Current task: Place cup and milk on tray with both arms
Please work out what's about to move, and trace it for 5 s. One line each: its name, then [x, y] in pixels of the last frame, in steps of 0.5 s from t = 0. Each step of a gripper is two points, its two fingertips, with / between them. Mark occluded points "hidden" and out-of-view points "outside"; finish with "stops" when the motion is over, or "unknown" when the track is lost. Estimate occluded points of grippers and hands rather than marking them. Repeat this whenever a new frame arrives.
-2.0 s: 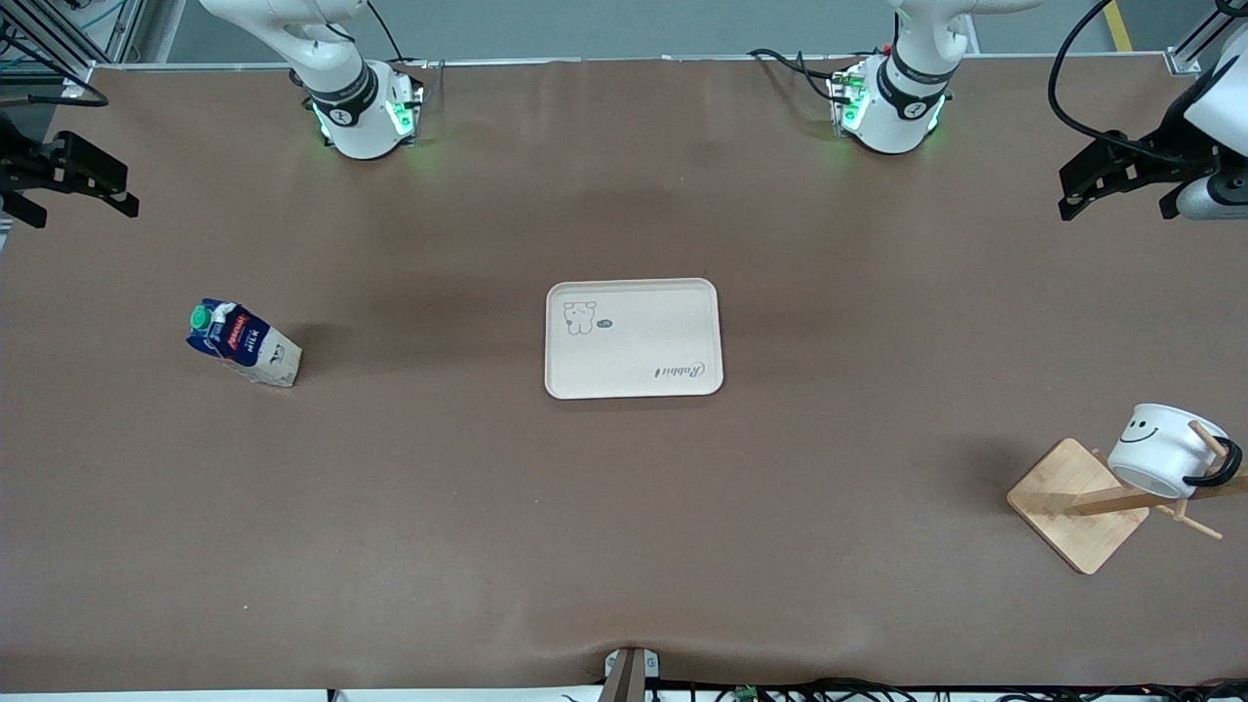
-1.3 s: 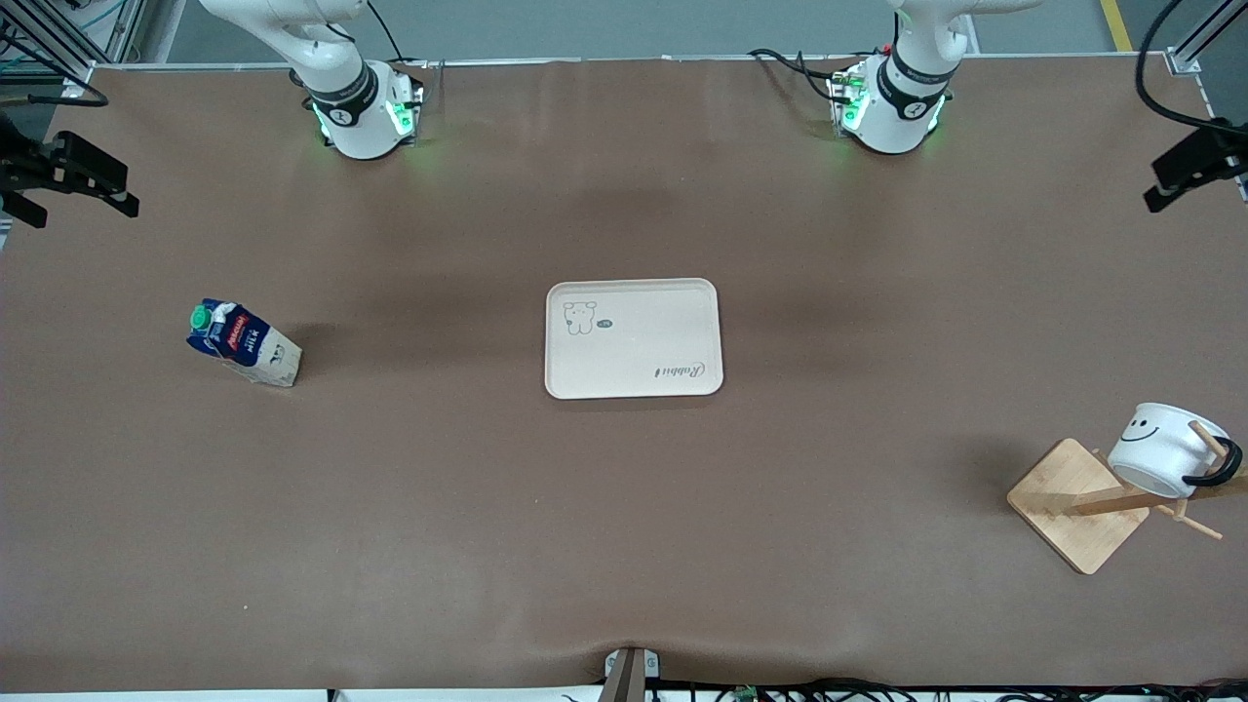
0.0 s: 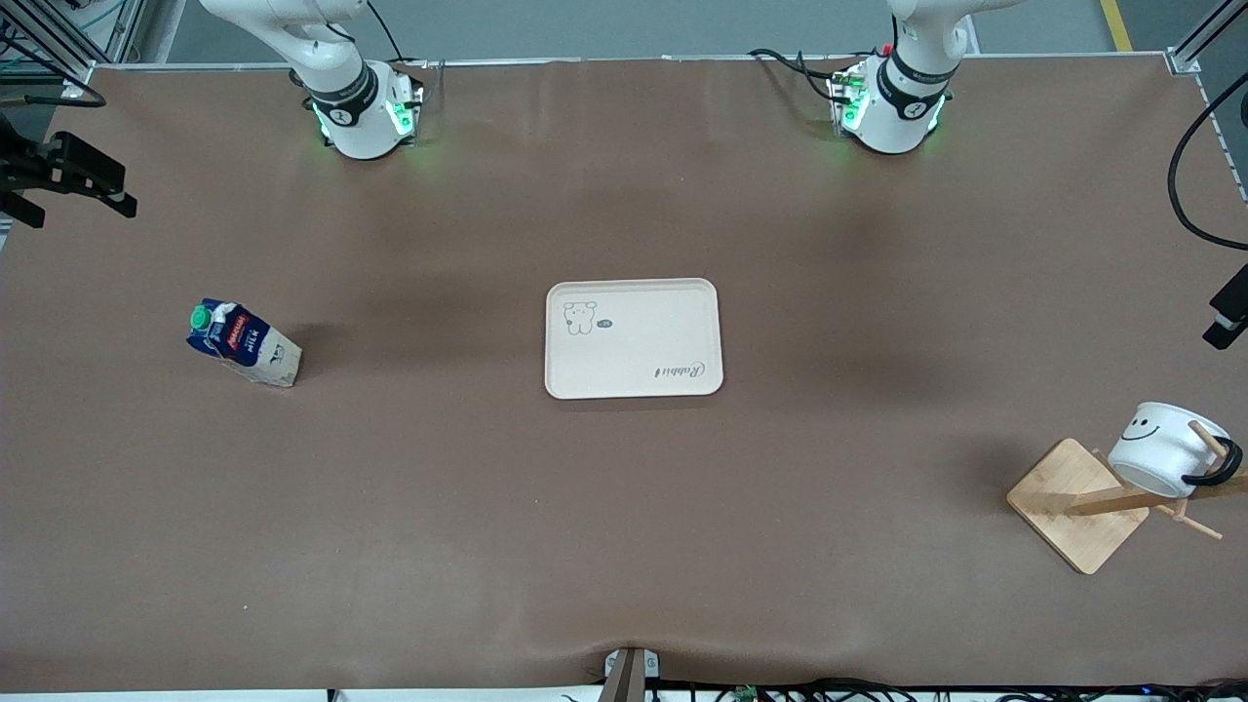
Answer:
white smiley mug: [1170, 450] [1170, 450] [1170, 450] [1170, 450] [1170, 450] [1170, 450] [1170, 450] [1172, 450] [1167, 449] [1143, 432] [1099, 405]
robot's left gripper: [1214, 344]/outside [1181, 348]/[1237, 344] [1179, 373]/[1231, 373] [1160, 396]/[1209, 398] [1159, 409]/[1201, 412] [1155, 417]/[1192, 421] [1159, 429]/[1182, 432] [1158, 433]/[1164, 434] [1136, 436]/[1141, 437] [1114, 413]/[1119, 414] [1078, 387]/[1082, 389]

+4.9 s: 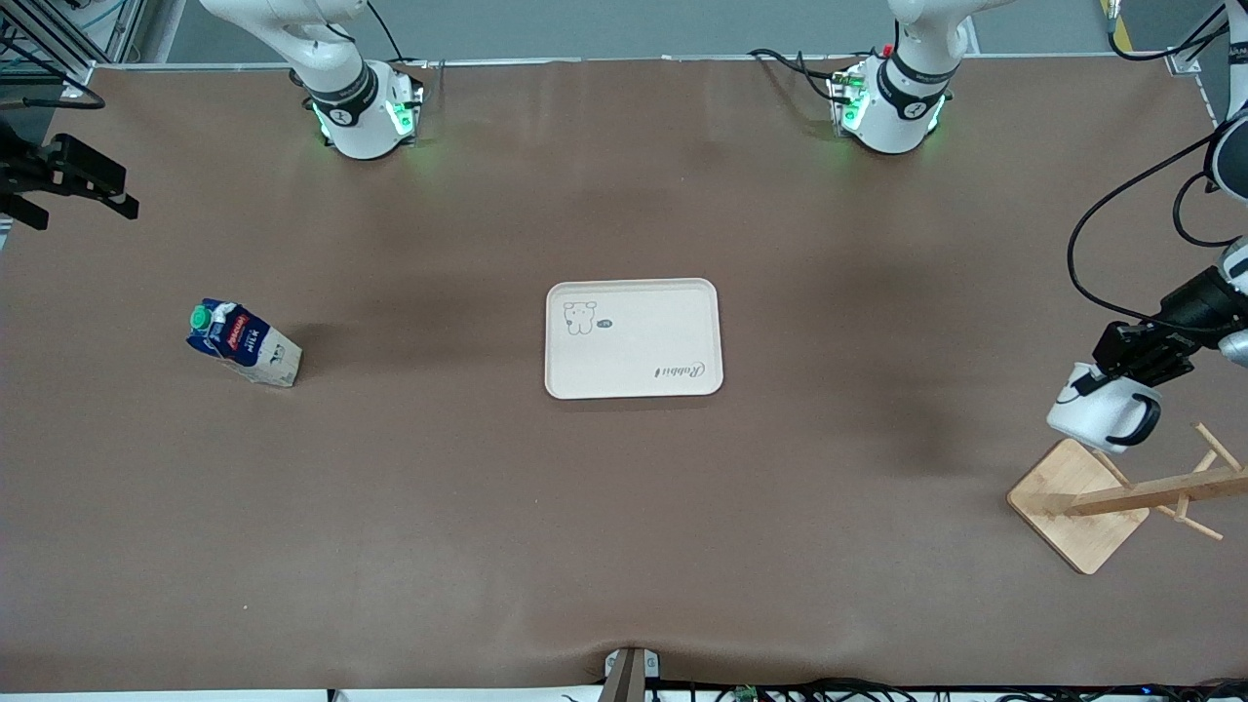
white smiley mug: [1102, 409] [1066, 370] [966, 338] [868, 306] [791, 298] [735, 307] [698, 319] [678, 327] [683, 316] stops
robot's left gripper: [1080, 391]/[1085, 393] [1053, 356]/[1056, 356] [964, 340]/[967, 339] [852, 318]/[855, 314] [775, 317]/[778, 312] [725, 334]/[727, 329] [686, 345]/[687, 340] [670, 356]/[672, 351] [673, 341]/[674, 337] [678, 332]/[679, 328] [679, 348]/[687, 319]
robot's right gripper: [50, 222]/[134, 212] [58, 233]/[139, 224] [97, 266]/[169, 258] [113, 280]/[179, 275] [133, 300]/[191, 297] [125, 288]/[184, 292] [130, 304]/[188, 311] [159, 332]/[209, 349] [149, 316]/[197, 337] [177, 313]/[222, 335] [193, 304]/[239, 323]

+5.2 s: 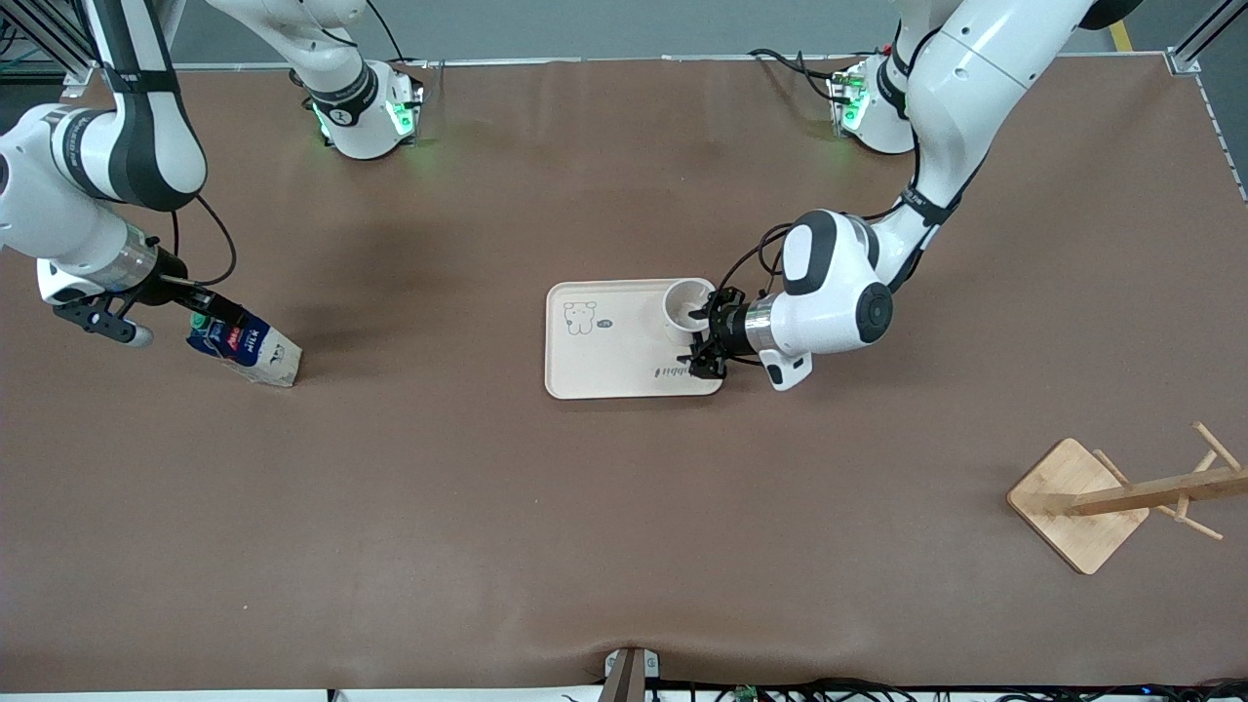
blue and white milk carton: [246, 343] [246, 343] [246, 343] [259, 333] [282, 315] [356, 282] [458, 262] [571, 278] [589, 317] stops
robot's left gripper: [681, 358]/[690, 318] [703, 362]/[715, 306] [767, 366]/[785, 308] [833, 394]/[861, 339] [891, 412]/[932, 363] [989, 401]/[1047, 362] [1082, 328]/[1162, 304] [1125, 262]/[1216, 248] [1128, 243]/[1218, 231] stops
robot's right gripper: [194, 305]/[240, 323] [180, 321]/[230, 333] [193, 320]/[242, 327] [214, 313]/[243, 317] [228, 292]/[258, 291] [313, 247]/[347, 244] [423, 235]/[457, 234] [547, 253]/[580, 254] [571, 290]/[602, 291] stops

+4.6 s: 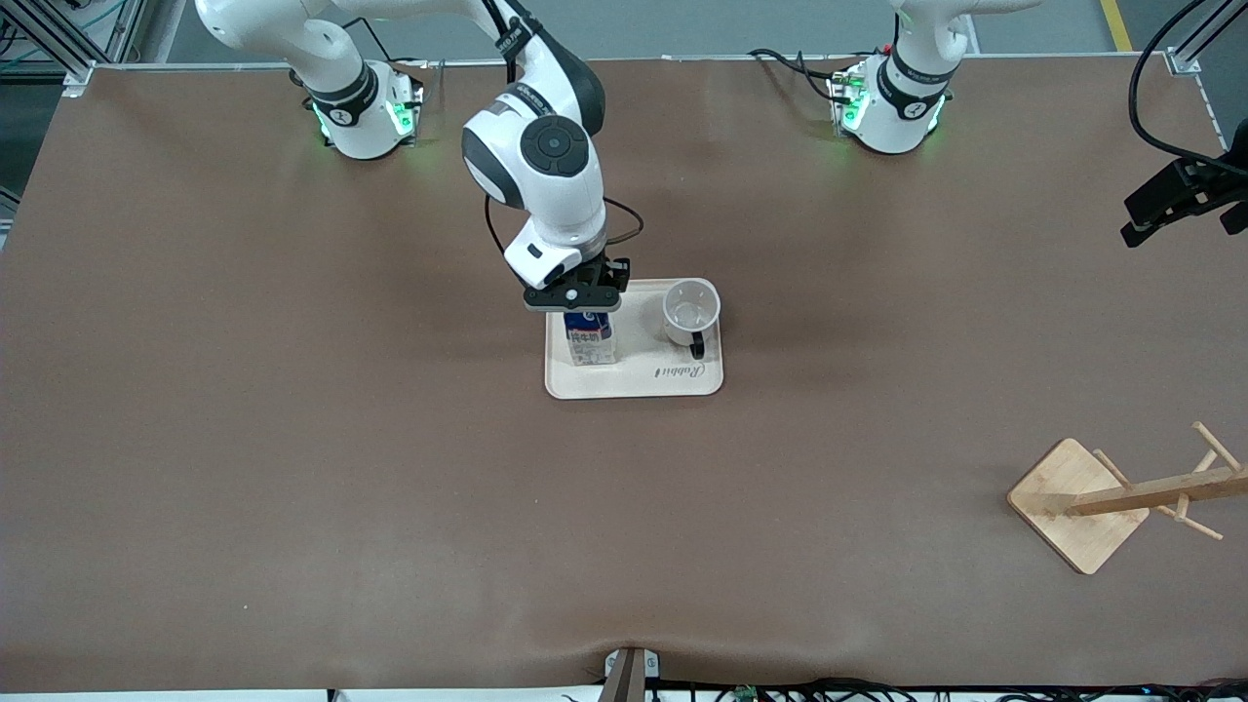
robot's left gripper: [1129, 240]/[1220, 228] [1118, 238]/[1208, 227] [1119, 233]/[1209, 222] [1111, 232]/[1201, 222] [1093, 230]/[1183, 222] [1080, 229]/[1170, 222] stops
robot's right gripper: [571, 298]/[601, 298] [571, 293]/[606, 292] [551, 285]/[607, 282] [543, 266]/[603, 264] [528, 265]/[595, 265] [463, 299]/[534, 303] [353, 318]/[430, 323] [139, 315]/[215, 318] [46, 251]/[123, 243] [104, 213]/[189, 206] [73, 219]/[150, 210]

